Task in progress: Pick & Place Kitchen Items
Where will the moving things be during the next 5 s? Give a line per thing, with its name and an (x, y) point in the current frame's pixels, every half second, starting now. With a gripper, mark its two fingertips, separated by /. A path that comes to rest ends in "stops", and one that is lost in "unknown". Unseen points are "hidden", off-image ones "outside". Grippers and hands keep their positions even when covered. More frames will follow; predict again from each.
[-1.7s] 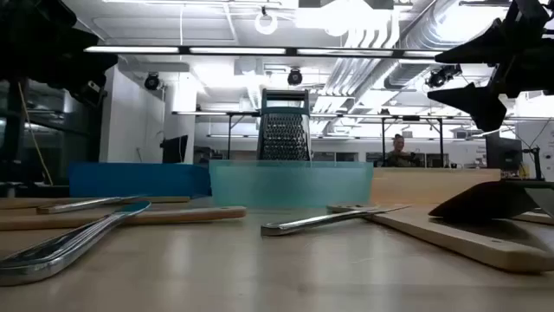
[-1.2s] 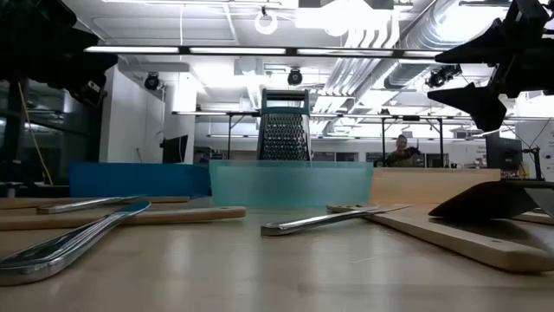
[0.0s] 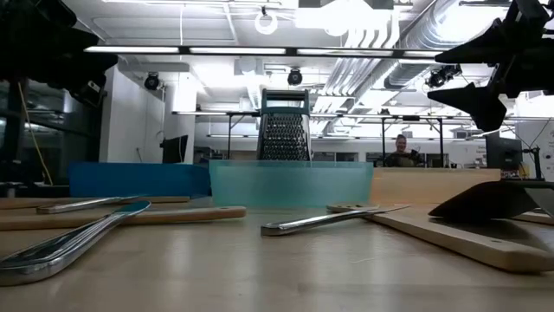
robot's right gripper: (436, 63)/(428, 95) (436, 63)/(428, 95) (436, 63)/(428, 95) (436, 62)/(428, 95) (435, 44)/(428, 85) (434, 39)/(430, 80) (455, 59)/(472, 94) (511, 60)/(532, 93) outside outside outside/(546, 204)

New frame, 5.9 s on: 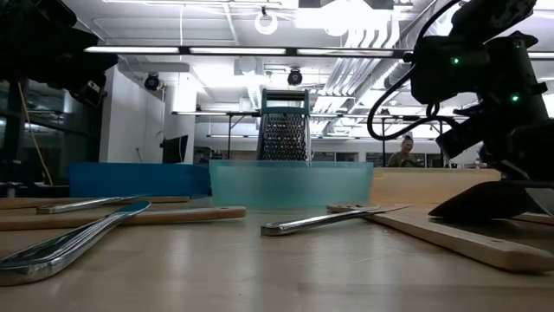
silver butter knife: hidden hidden hidden hidden hidden (495, 147) (441, 109) (428, 126) (431, 153) (428, 168) hidden
robot's right gripper: outside/(547, 225) outside/(552, 227) outside outside outside (486, 143)/(487, 144) (419, 96)/(420, 98) (416, 123)/(417, 123) (428, 156)/(428, 155) (427, 180)/(427, 179) (425, 190)/(425, 189)

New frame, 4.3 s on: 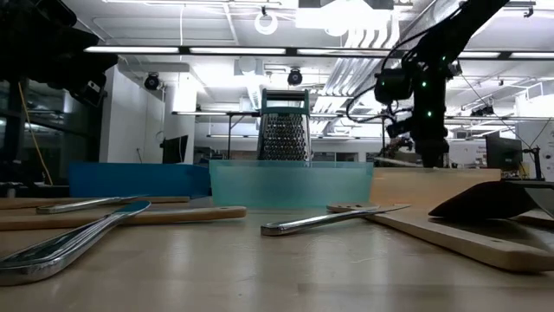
robot's right gripper: (428, 171)/(428, 170) (426, 189)/(426, 188) (425, 190)/(425, 189) (423, 191)/(424, 187) (406, 158)/(411, 156) (388, 139)/(386, 139) (392, 122)/(381, 125) (403, 115)/(384, 119) (380, 136)/(355, 141) (370, 184)/(335, 186) (371, 211)/(337, 207)

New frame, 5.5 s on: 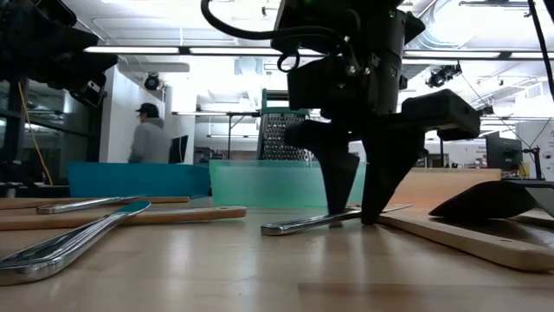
silver butter knife: (334, 218) (337, 218) (337, 218) (330, 189) (347, 147) (358, 102) (368, 91) (386, 95) (405, 101) (418, 104) (421, 115)
robot's right gripper: (368, 228)/(340, 223) (363, 229)/(354, 227) (364, 229)/(358, 228) (352, 190)/(347, 190) (359, 147)/(357, 147) (365, 104)/(363, 105) (365, 91)/(363, 92) (377, 90)/(376, 91) (403, 104)/(401, 105) (415, 106)/(414, 107) (418, 113)/(417, 113)

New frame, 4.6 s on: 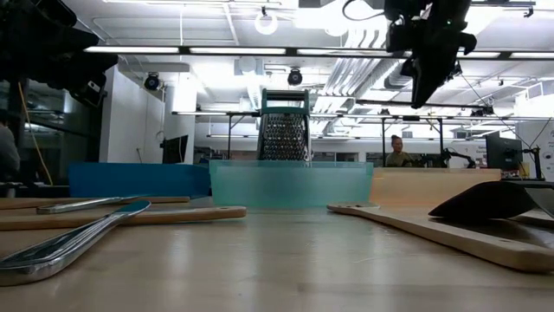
silver butter knife: (420, 105) (421, 117) (423, 134) hidden hidden hidden hidden hidden hidden hidden hidden
robot's right gripper: (416, 107)/(415, 108) (419, 115)/(418, 116) (419, 136)/(419, 136) (410, 163)/(411, 163) (414, 182)/(414, 181) (410, 183)/(410, 183) (409, 190)/(409, 190) (409, 191)/(410, 190) (408, 191)/(408, 191) (408, 191)/(409, 190) (394, 159)/(396, 161)

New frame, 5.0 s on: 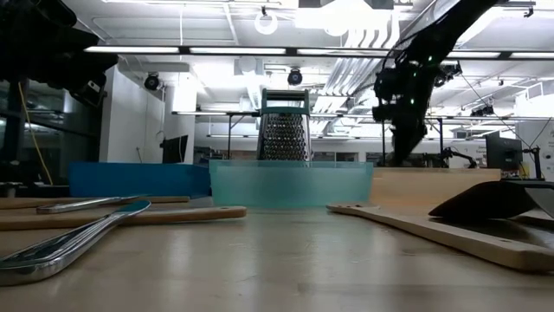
robot's left gripper: (116, 59)/(97, 41) (116, 59)/(97, 41) (116, 59)/(97, 41) (116, 59)/(97, 41) (116, 59)/(97, 41) (125, 61)/(112, 43) (135, 85)/(136, 66) (132, 106)/(142, 89) (97, 142)/(119, 134) (106, 167)/(128, 167) (105, 183)/(126, 187)
robot's right gripper: (394, 159)/(396, 161) (365, 114)/(364, 119) (369, 81)/(362, 87) (369, 54)/(363, 64) (368, 54)/(363, 65) (364, 62)/(362, 69) (362, 64)/(363, 73) (362, 70)/(364, 77) (366, 80)/(367, 86) (371, 87)/(372, 93) (372, 88)/(373, 94)

